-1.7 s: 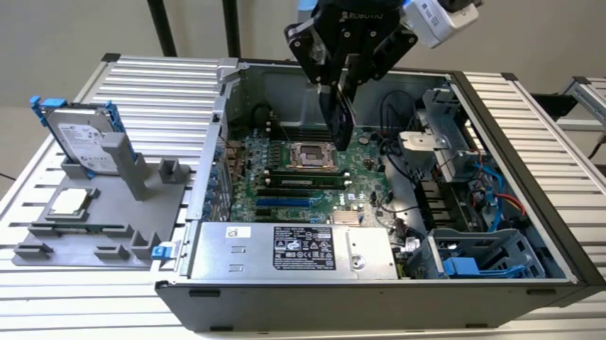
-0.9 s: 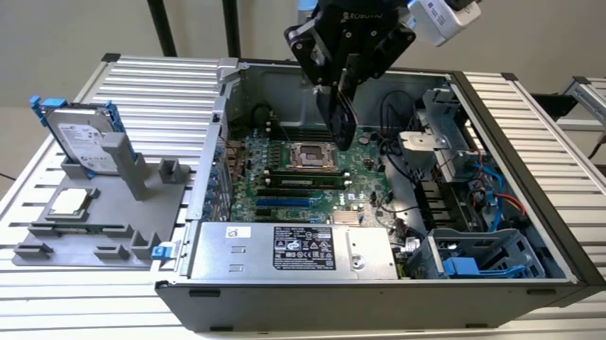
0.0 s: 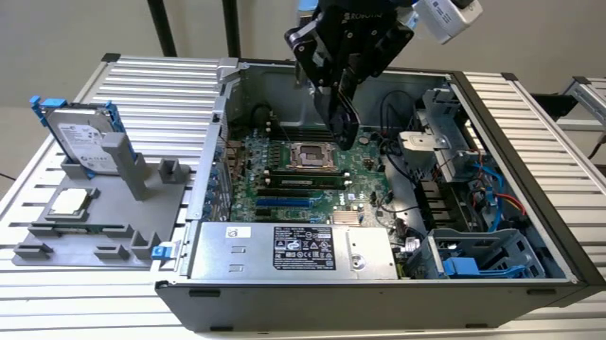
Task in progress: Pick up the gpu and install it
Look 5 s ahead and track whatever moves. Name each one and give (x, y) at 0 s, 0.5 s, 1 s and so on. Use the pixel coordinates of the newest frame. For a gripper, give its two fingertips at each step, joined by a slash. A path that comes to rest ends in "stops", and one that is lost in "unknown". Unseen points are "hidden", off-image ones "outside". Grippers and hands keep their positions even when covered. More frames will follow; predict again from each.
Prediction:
green graphics card with black cooler: (326, 95) (324, 95) (323, 95) (322, 95) (321, 95) (319, 95) (317, 95) (316, 96) stops

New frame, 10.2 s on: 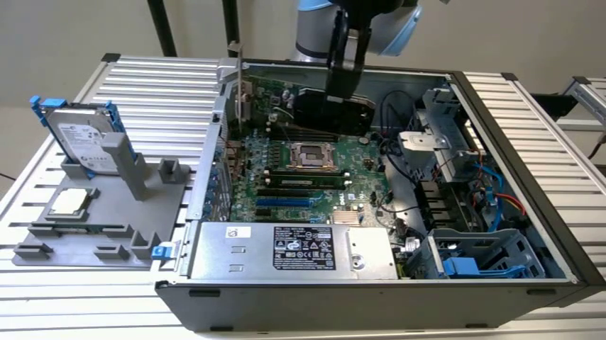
green graphics card with black cooler: (303, 106) (303, 107) (304, 107) (304, 108) (305, 111) (307, 114) (310, 116) (311, 118) (311, 119) stops
gripper: (332, 109)/(332, 109) (332, 109)/(332, 109) (332, 109)/(332, 109) (332, 110)/(332, 110) (334, 112)/(334, 112) (336, 115)/(336, 115) (337, 117)/(337, 117) (337, 119)/(337, 119) stops

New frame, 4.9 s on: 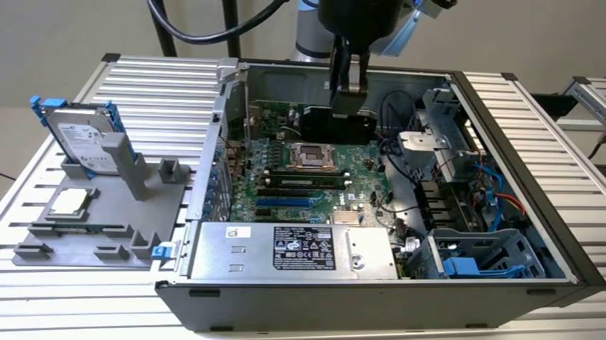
green graphics card with black cooler: (310, 123) (309, 125) (309, 127) (309, 127) (309, 128) (309, 129) (309, 130) (309, 131) stops
gripper: (336, 122)/(336, 122) (336, 125)/(336, 125) (335, 127)/(335, 127) (335, 127)/(335, 127) (335, 127)/(335, 127) (335, 128)/(335, 128) (335, 129)/(335, 129) (334, 131)/(334, 131) (334, 132)/(334, 132) stops

